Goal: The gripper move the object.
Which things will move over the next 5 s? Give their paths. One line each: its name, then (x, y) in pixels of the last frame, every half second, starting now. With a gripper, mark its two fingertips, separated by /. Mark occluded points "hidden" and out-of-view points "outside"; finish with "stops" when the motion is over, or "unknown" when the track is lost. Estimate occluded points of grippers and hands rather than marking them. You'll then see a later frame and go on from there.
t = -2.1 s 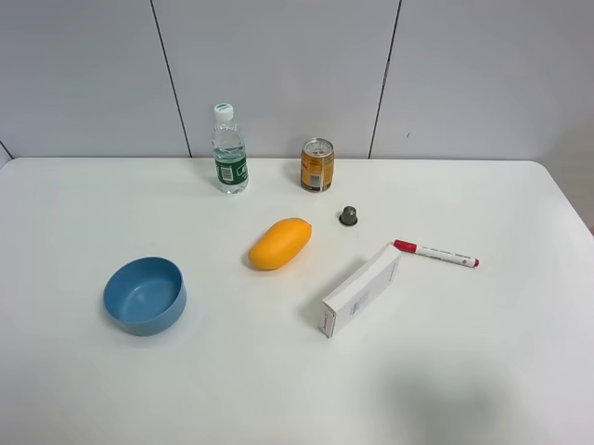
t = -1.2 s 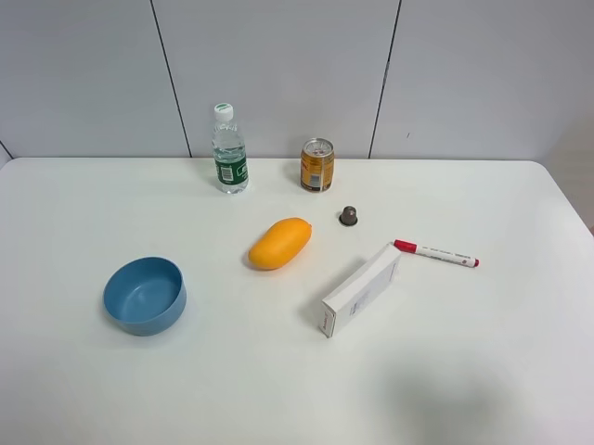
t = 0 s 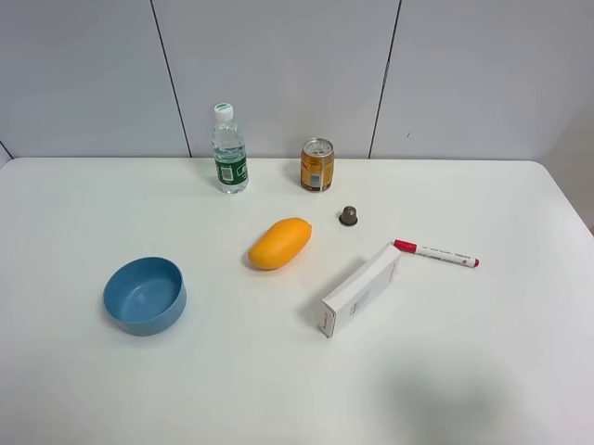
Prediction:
black robot gripper: outside (125, 89)/(150, 132) (218, 88)/(233, 132) (317, 107)/(319, 147) (373, 137)/(365, 174) (395, 167)/(384, 198) (410, 166)/(398, 194) (394, 174)/(382, 199) (387, 186)/(376, 208) (387, 195)/(375, 216) (383, 203)/(373, 222)

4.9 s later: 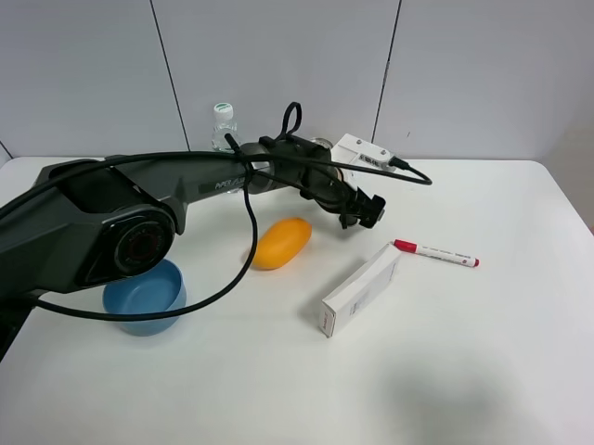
small dark coffee capsule: (348, 216) (348, 216) (348, 216) (349, 207) (353, 162) (333, 183) (297, 167) (197, 170) (115, 231) hidden hidden
black robot gripper: (383, 202)/(372, 222) (381, 205)/(374, 221) (379, 208)/(376, 220) (380, 201)/(380, 209) (389, 151)/(389, 160) (369, 177)/(367, 186) (330, 164)/(329, 175) (217, 158)/(221, 175) (136, 220)/(143, 231) (136, 264)/(142, 277) (156, 282)/(161, 292)

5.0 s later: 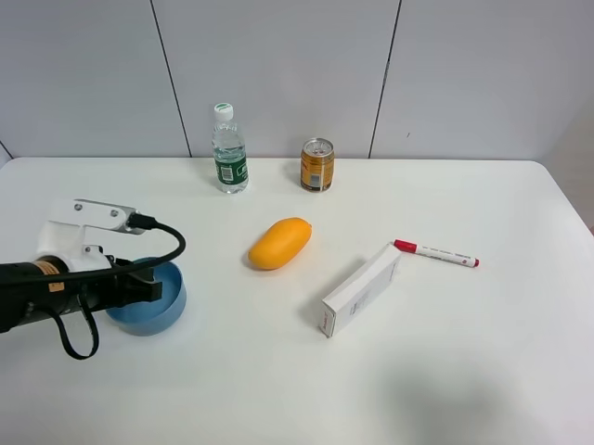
black robot gripper: (156, 282)/(161, 292) (169, 289)/(172, 298) (162, 259)/(172, 273) (145, 214)/(159, 234) (113, 148)/(122, 180) outside outside outside outside outside outside

